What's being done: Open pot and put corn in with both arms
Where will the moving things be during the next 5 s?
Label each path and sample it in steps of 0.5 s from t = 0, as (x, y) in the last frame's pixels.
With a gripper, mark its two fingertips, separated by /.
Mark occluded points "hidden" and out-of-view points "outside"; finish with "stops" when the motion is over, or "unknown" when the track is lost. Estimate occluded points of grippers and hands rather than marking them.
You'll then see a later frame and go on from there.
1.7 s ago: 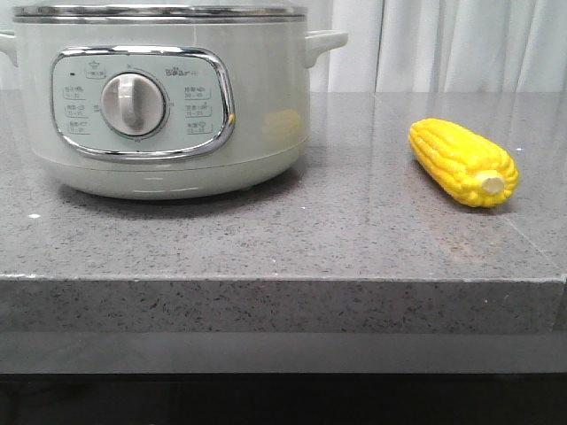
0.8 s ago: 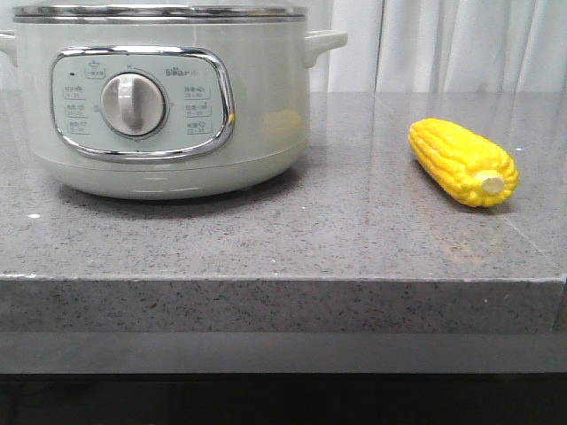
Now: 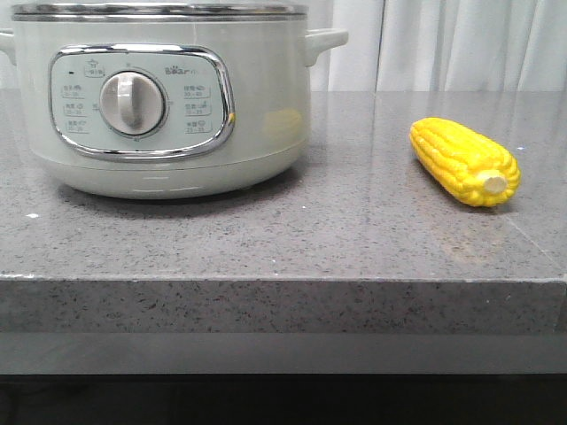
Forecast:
robot's right gripper: outside outside outside outside outside outside outside outside outside outside (528, 65)/outside

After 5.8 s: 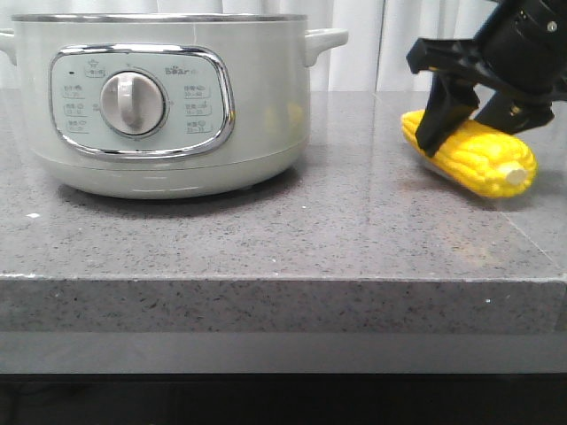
yellow corn cob: (470, 153) (337, 70) (230, 4) hidden hidden hidden hidden hidden hidden hidden hidden
robot's right gripper: (445, 138)/(483, 145) outside outside outside/(240, 10) outside/(226, 5) outside outside outside outside stops

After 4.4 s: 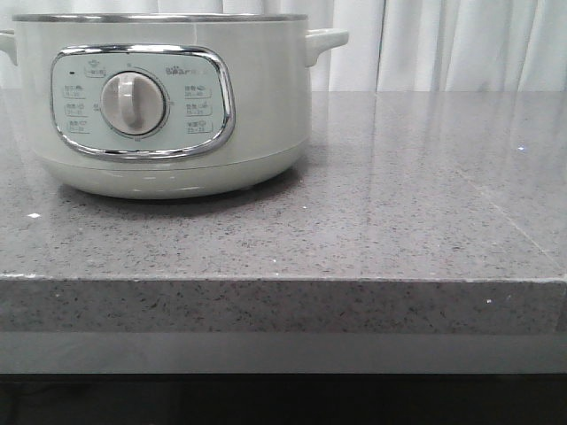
glass pot lid with metal rim: hidden (168, 0) (166, 4) (160, 8) stops

